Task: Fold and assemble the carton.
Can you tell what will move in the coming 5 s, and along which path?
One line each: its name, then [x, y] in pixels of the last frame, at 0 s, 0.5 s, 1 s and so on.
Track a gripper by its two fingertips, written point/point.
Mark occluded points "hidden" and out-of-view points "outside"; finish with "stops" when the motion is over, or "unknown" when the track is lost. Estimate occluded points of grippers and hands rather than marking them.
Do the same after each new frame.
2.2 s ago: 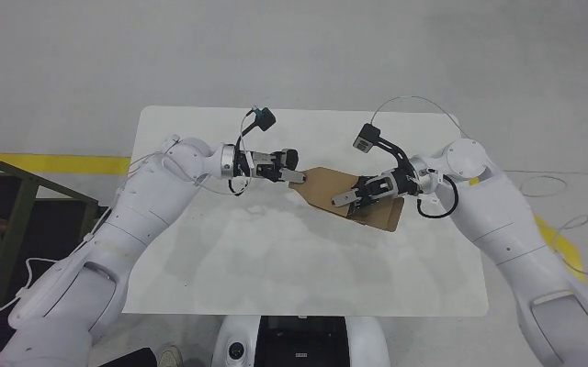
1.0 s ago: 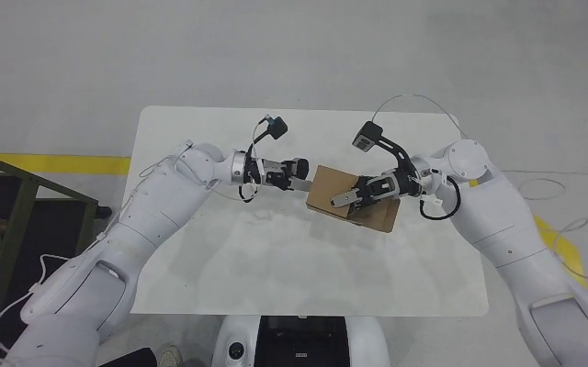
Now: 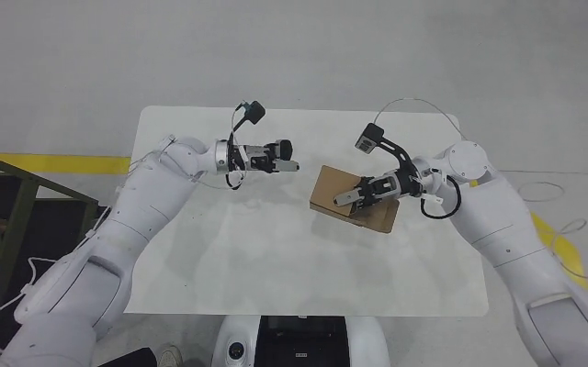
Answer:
brown cardboard carton: [354, 199] [347, 206] [331, 215] stops
robot's left gripper: [292, 151]/[298, 168] [287, 130]/[296, 176] [276, 149]/[282, 202] [270, 158]/[271, 210] [277, 165]/[279, 219] [291, 185]/[293, 240] [297, 184]/[301, 237] [298, 184]/[296, 236] [304, 185]/[300, 237] stops
robot's right gripper: [334, 202]/[334, 202] [326, 205]/[326, 206] [309, 215]/[309, 215] [305, 206]/[314, 218] [328, 184]/[334, 202] [350, 184]/[346, 195] [369, 190]/[360, 197] [373, 191]/[362, 197] [373, 191]/[362, 197] [367, 196]/[359, 203] [352, 217]/[351, 222]

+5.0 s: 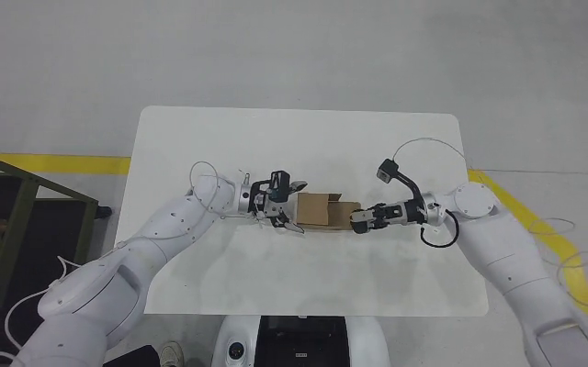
robot's left gripper: [306, 183]/[303, 234] [307, 184]/[303, 233] [308, 188]/[305, 232] [309, 190]/[307, 229] stops
robot's right gripper: [352, 217]/[351, 222] [343, 237]/[343, 237] [339, 229]/[339, 229] [338, 229]/[338, 230] [339, 221]/[340, 221] [330, 220]/[330, 220] [326, 220]/[326, 220] [331, 215]/[332, 216] [351, 191]/[351, 191] [340, 198]/[340, 199] [323, 210]/[323, 210]

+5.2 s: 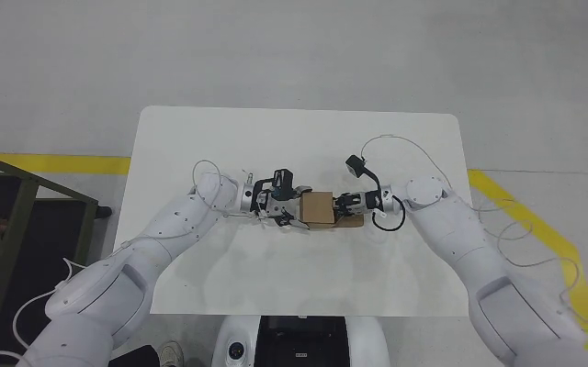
brown cardboard carton: [331, 211] [333, 210] [333, 211] [336, 216] [335, 215] [328, 215] [325, 215] [320, 212] stops
robot's left gripper: [311, 190]/[308, 230] [311, 190]/[308, 230] [312, 190]/[308, 230] [312, 190]/[308, 230] [313, 189]/[309, 231] [309, 186]/[306, 236] [303, 186]/[302, 236] [291, 180]/[296, 230] [284, 178]/[289, 227] [290, 176]/[291, 227] [299, 178]/[293, 229]
robot's right gripper: [321, 207]/[321, 208] [341, 200]/[341, 200] [352, 208]/[352, 208] [331, 213]/[331, 213] [321, 215]/[321, 215] [320, 213]/[320, 213] [318, 213]/[318, 213] [317, 211]/[318, 211] [321, 207]/[321, 207] [326, 204]/[326, 204] [338, 200]/[338, 200]

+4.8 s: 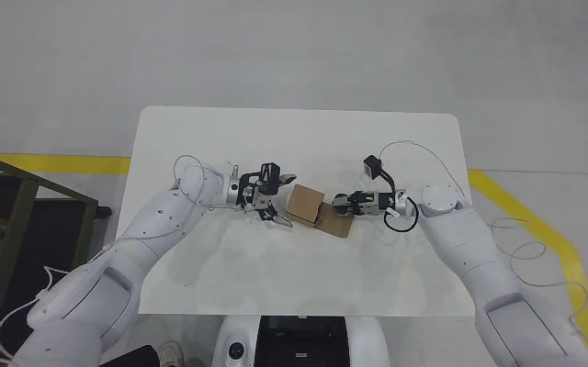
brown cardboard carton: [318, 211] [319, 211] [320, 206] [321, 200] [324, 198] [328, 196] [328, 194] [327, 196] [328, 205] [329, 214] [329, 217]
robot's left gripper: [295, 176]/[291, 227] [303, 177]/[296, 227] [305, 179]/[300, 221] [303, 170]/[302, 211] [303, 165]/[304, 206] [307, 168]/[307, 208] [306, 165]/[306, 207] [304, 166]/[304, 208] [303, 166]/[303, 208] [305, 164]/[304, 207] [288, 147]/[293, 197]
robot's right gripper: [332, 202]/[332, 202] [346, 198]/[346, 198] [357, 197]/[357, 198] [367, 205]/[368, 206] [354, 206]/[355, 209] [341, 205]/[342, 206] [352, 198]/[353, 201] [358, 193]/[359, 204] [361, 186]/[356, 198] [369, 179]/[368, 194] [352, 212]/[373, 208]

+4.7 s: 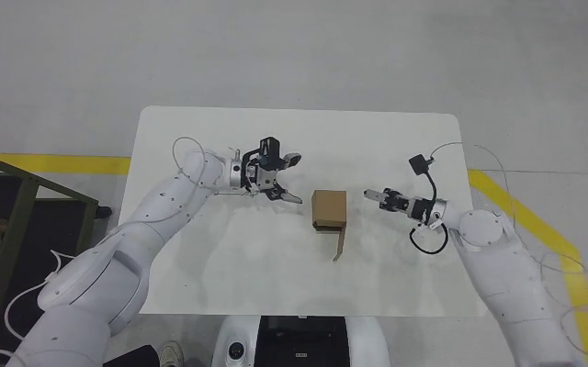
brown cardboard carton: [329, 217] [329, 217] [329, 217] [322, 225] [316, 253] [315, 263] [315, 264] [314, 263] [313, 261] [313, 257] [311, 243]
robot's left gripper: [300, 156]/[301, 204] [284, 145]/[290, 196] [271, 143]/[280, 195] [265, 141]/[276, 191] [261, 139]/[272, 189] [259, 138]/[271, 187] [261, 140]/[272, 189] [259, 142]/[270, 191] stops
robot's right gripper: [365, 193]/[377, 196] [335, 231]/[364, 221] [318, 245]/[345, 238] [339, 231]/[339, 231] [340, 239]/[344, 237] [332, 212]/[355, 198] [322, 273]/[344, 243] [323, 276]/[356, 239] [324, 256]/[359, 227] [326, 254]/[338, 242] [330, 244]/[330, 244]

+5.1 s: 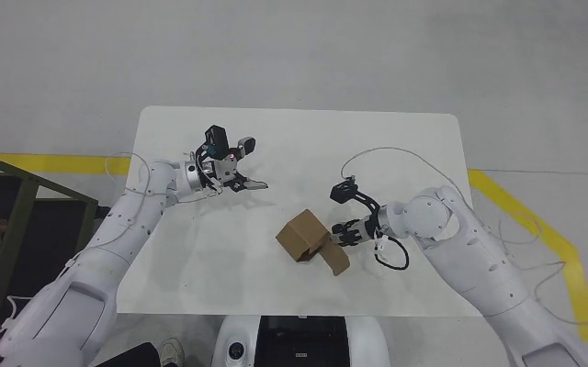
brown cardboard carton: [311, 240] [316, 237] [326, 229] [325, 225] [322, 219] [318, 217] [316, 216] [316, 216] [317, 215] [318, 214] [320, 212]
robot's left gripper: [254, 140]/[267, 188] [254, 140]/[267, 187] [256, 140]/[268, 188] [257, 142]/[269, 189] [255, 143]/[267, 189] [262, 162]/[269, 211] [282, 189]/[282, 241] [288, 188]/[289, 239] [295, 189]/[293, 239] [296, 190]/[296, 234] [296, 190]/[296, 230]
robot's right gripper: [330, 240]/[332, 238] [328, 208]/[343, 201] [334, 216]/[350, 209] [322, 227]/[336, 227] [312, 205]/[325, 206] [315, 187]/[329, 189] [343, 185]/[355, 187] [351, 185]/[362, 187] [353, 184]/[364, 187] [355, 186]/[365, 189] [358, 190]/[367, 196]

